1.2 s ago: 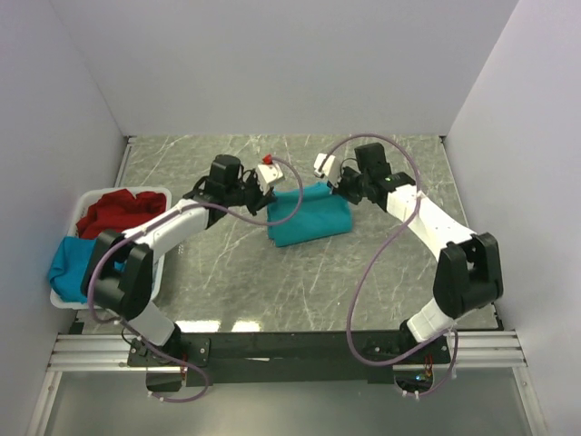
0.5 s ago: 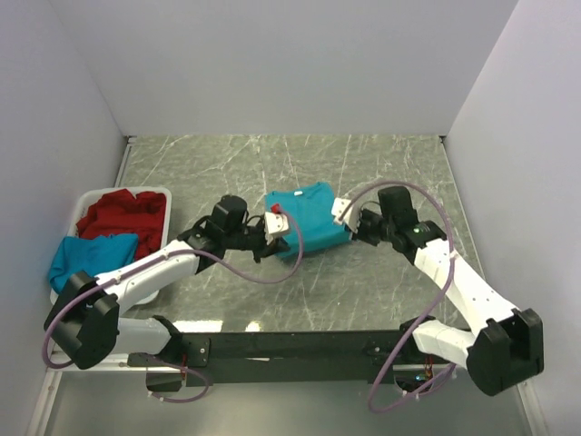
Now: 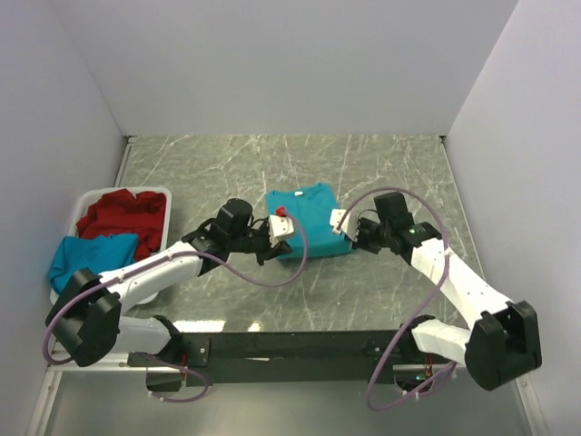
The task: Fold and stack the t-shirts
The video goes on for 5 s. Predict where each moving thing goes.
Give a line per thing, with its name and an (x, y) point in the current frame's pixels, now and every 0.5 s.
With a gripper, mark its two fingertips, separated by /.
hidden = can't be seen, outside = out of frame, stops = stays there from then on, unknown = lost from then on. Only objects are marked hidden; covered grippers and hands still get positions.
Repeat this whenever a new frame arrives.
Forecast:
teal t-shirt: (308, 223) (311, 221) (307, 213) (305, 206) (304, 202) (304, 202) (307, 200) (322, 192) (379, 177) (416, 168) (419, 166)
robot's left gripper: (291, 251)/(291, 251) (281, 215)/(281, 215) (274, 193)/(274, 193) (273, 185)/(273, 185) (237, 155)/(262, 163) (226, 181)/(252, 187) (235, 198)/(258, 202) stops
robot's right gripper: (354, 240)/(354, 240) (344, 211)/(344, 211) (333, 187)/(333, 187) (329, 184)/(329, 184) (327, 160)/(342, 148) (330, 178)/(346, 177) (322, 191)/(336, 194) (337, 189)/(337, 189) (426, 169)/(426, 169) (446, 158)/(446, 158) (439, 145)/(458, 137)

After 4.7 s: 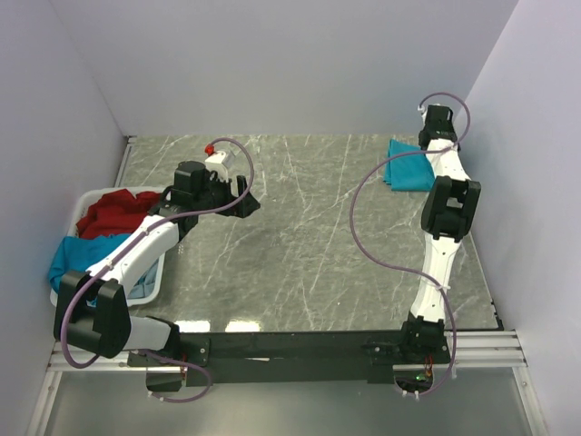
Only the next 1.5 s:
robot's left gripper: (238, 200)/(259, 205) (236, 197)/(257, 203) (225, 190)/(251, 196) (168, 187)/(197, 179)
robot's right gripper: (443, 155)/(457, 150) (422, 138)/(441, 130) (380, 187)/(396, 181) (418, 174)/(448, 176)

